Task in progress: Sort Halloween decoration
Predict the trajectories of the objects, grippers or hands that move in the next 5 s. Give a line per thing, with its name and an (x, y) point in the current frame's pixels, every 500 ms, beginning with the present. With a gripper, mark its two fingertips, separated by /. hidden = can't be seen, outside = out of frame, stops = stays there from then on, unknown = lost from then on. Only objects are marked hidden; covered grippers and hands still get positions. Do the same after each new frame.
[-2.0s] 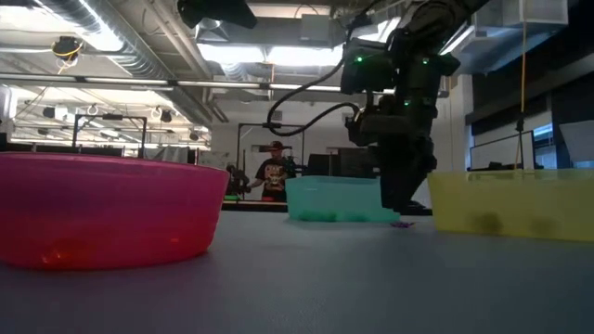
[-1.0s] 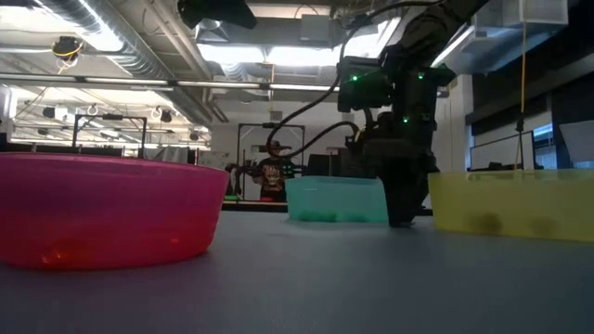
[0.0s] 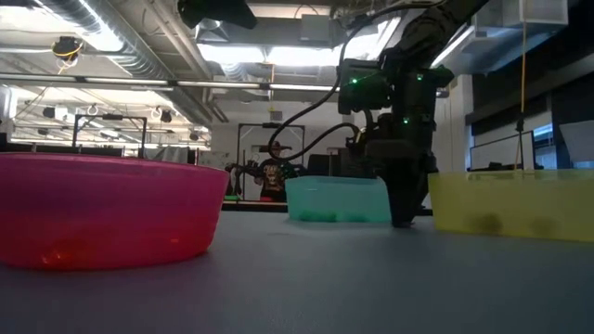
small purple Halloween decoration: (404, 225) (409, 225) (409, 225) (371, 202) (333, 179) (283, 143) (226, 68) (144, 44) (89, 95) (79, 124) (67, 122)
robot's left gripper: (253, 24)/(253, 24) (253, 24)/(253, 24) (253, 24)/(253, 24) (253, 24)/(253, 24) (253, 24)/(253, 24) outside outside outside outside (141, 20)/(141, 20) (145, 30)/(145, 30)
robot's right gripper: (400, 228)/(407, 227) (402, 228)/(406, 227) (402, 228)/(405, 227) (394, 217)/(398, 217) (368, 195)/(372, 201) (275, 125)/(279, 138) (222, 49)/(225, 64) (144, 18)/(150, 33) (84, 64)/(94, 77) (81, 95)/(91, 106) (53, 85)/(65, 97)

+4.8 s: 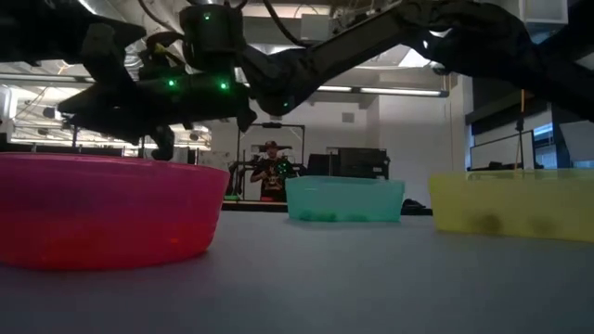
robot's left gripper: (144, 29)/(144, 29) (148, 35)/(148, 34) (153, 54)/(153, 54) (153, 67)/(153, 67) (155, 91)/(155, 91) stops
robot's right gripper: (63, 88)/(74, 100) (49, 89)/(69, 107) (66, 75)/(84, 97) (124, 31)/(126, 33) outside outside (452, 34)/(452, 34) (472, 84)/(472, 84) (477, 72)/(477, 72) (471, 90)/(471, 90) (463, 87)/(462, 87)

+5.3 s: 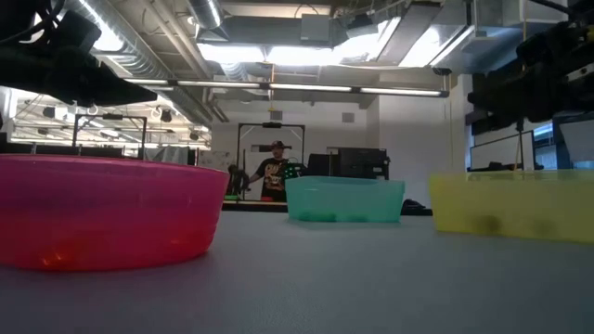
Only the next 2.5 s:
robot's right gripper: (470, 89)/(470, 89) (470, 74)/(470, 74) (462, 86)/(462, 86) stops

